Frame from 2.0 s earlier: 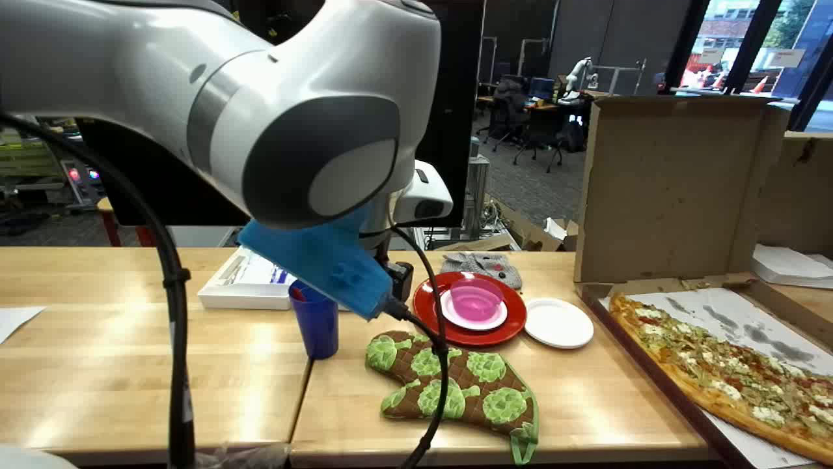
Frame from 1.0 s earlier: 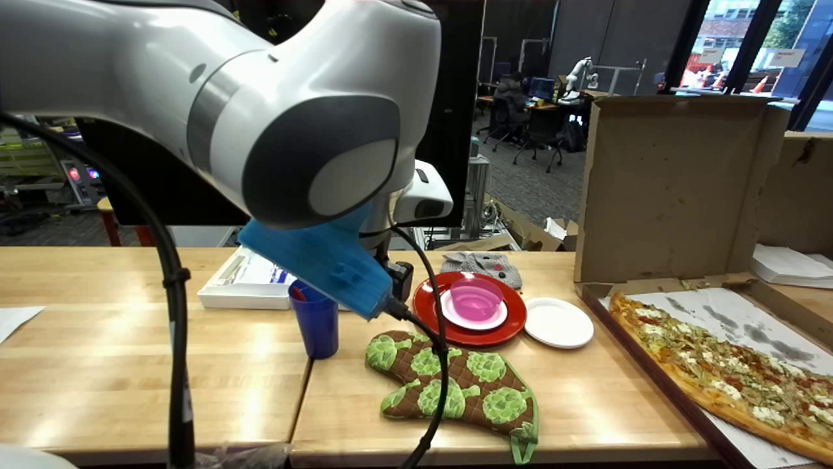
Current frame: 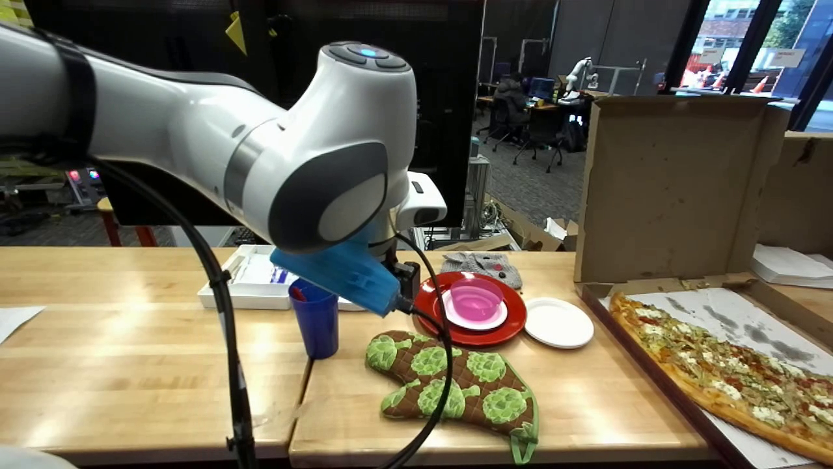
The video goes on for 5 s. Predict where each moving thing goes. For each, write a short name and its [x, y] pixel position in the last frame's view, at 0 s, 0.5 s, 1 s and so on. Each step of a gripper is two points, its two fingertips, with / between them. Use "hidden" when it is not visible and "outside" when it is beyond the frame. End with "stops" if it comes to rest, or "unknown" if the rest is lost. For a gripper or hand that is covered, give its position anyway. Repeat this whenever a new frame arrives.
blue plastic cup: [315, 318] [315, 318] [315, 318] [315, 318] [315, 318] [315, 318] [321, 318] [329, 305] [351, 274] [367, 257] [378, 249]
gripper: [393, 307]/[345, 284] [382, 301]/[336, 283] [363, 293]/[318, 279] [353, 303]/[309, 291] [351, 312]/[314, 302] [342, 313]/[329, 309] [342, 309]/[338, 308] [351, 297]/[348, 296] [376, 262]/[373, 261] [388, 251]/[385, 249] [400, 241]/[397, 240]

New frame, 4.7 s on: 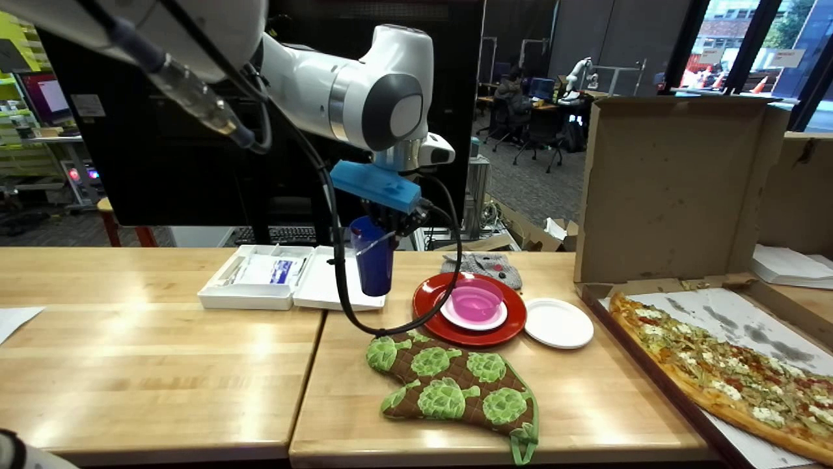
blue plastic cup: [374, 255] [382, 243] [386, 236] [389, 229] [393, 227] [398, 231] [403, 234] [408, 236] [413, 237] [419, 227] [411, 240]
gripper: [394, 249]/[391, 247] [402, 237]/[400, 236] [404, 230]/[402, 229] [406, 219]/[404, 218] [411, 218]/[408, 217] [413, 223]/[411, 222] [419, 225]/[417, 224] [421, 236]/[419, 235] [429, 230]/[427, 229] [437, 218]/[435, 217] [429, 230]/[427, 229]

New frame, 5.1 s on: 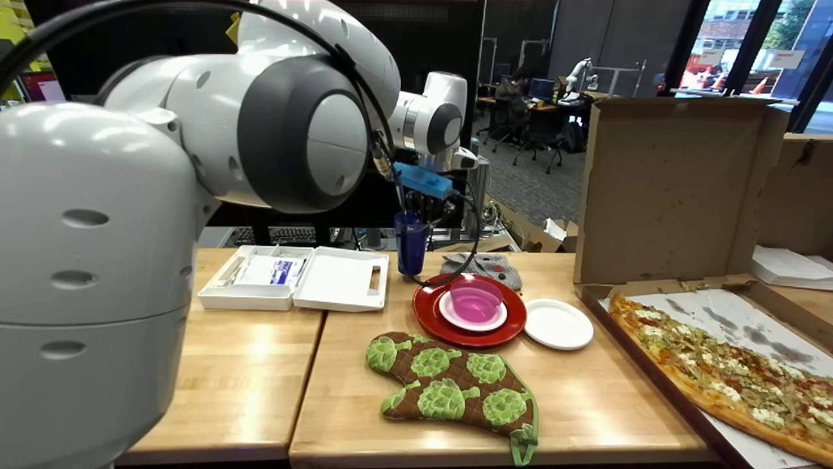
gripper: [427, 233]/[425, 232] [422, 243]/[420, 242] [423, 246]/[411, 241] [431, 243]/[403, 231] [444, 241]/[410, 224] [463, 282]/[430, 257] [465, 284]/[429, 260] [450, 285]/[425, 255] [455, 287]/[440, 254] [466, 297]/[456, 265] [473, 308]/[465, 276]

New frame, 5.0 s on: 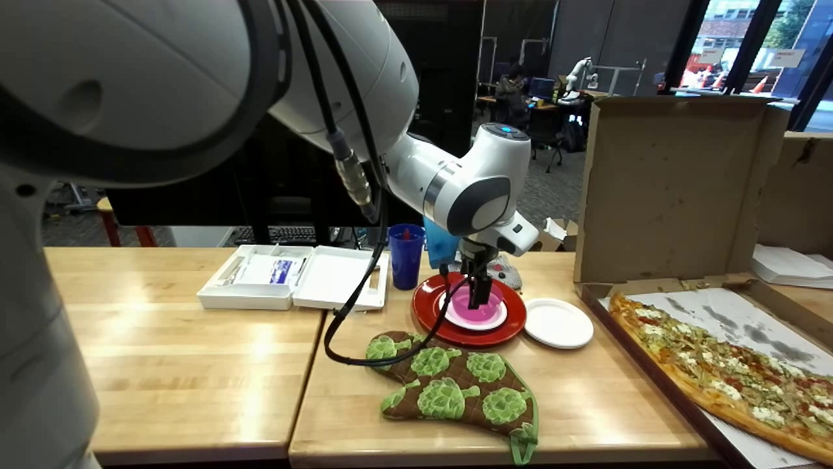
pink translucent bowl: [475, 300] [475, 300] [475, 300] [475, 300] [472, 299] [465, 300] [458, 302] [451, 305] [433, 316] [415, 328] [395, 339]
gripper: [473, 308]/[465, 276] [469, 314]/[461, 282] [470, 326]/[462, 295] [471, 332]/[466, 309] [472, 323]/[471, 320] [473, 320]/[473, 318] [473, 317]/[473, 316] [460, 323]/[459, 322] [452, 351]/[451, 349] [447, 359]/[445, 358] [425, 349]/[423, 348]

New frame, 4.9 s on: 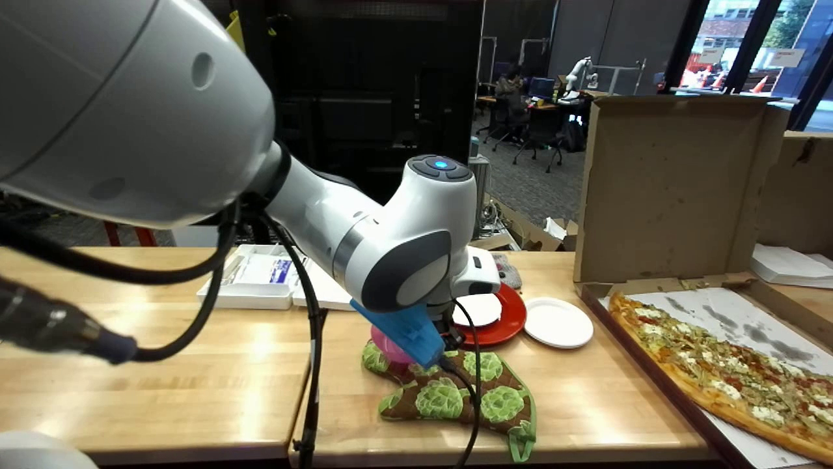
pink translucent bowl: [400, 339] [364, 344] [329, 350] [313, 353] stops
gripper: [429, 352]/[428, 351] [389, 337]/[387, 337] [353, 352]/[351, 351] [344, 361]/[341, 360] [359, 371]/[335, 365] [381, 365]/[338, 352] [398, 341]/[354, 319] [443, 320]/[409, 288] [456, 307]/[434, 274] [462, 303]/[448, 270] [466, 307]/[455, 275]

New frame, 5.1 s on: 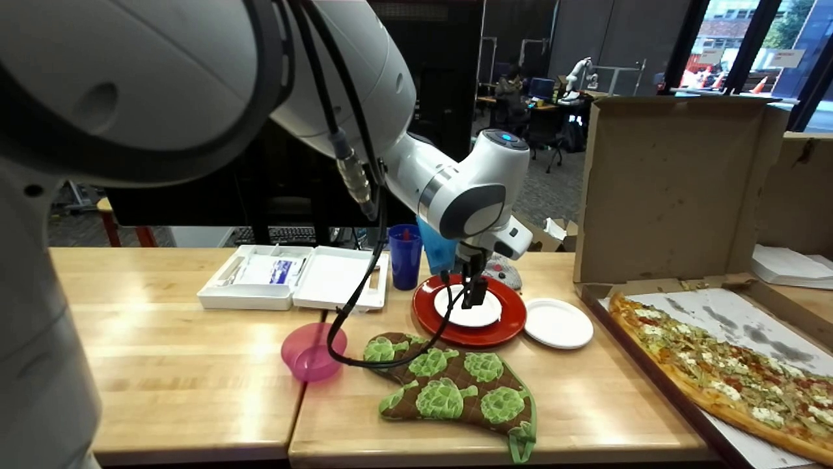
small white plate: [469, 306] [469, 306] [469, 306] [469, 306] [469, 306] [469, 305] [469, 303] [469, 300] [471, 292] [486, 284] [503, 277]
gripper: [465, 307]/[455, 275] [452, 320]/[447, 286] [453, 320]/[455, 284] [465, 330]/[471, 293] [465, 327]/[472, 289] [466, 325]/[473, 287] [468, 326]/[475, 289] [473, 324]/[479, 291] [477, 314]/[479, 302] [481, 303]/[481, 302] [493, 297]/[494, 295]

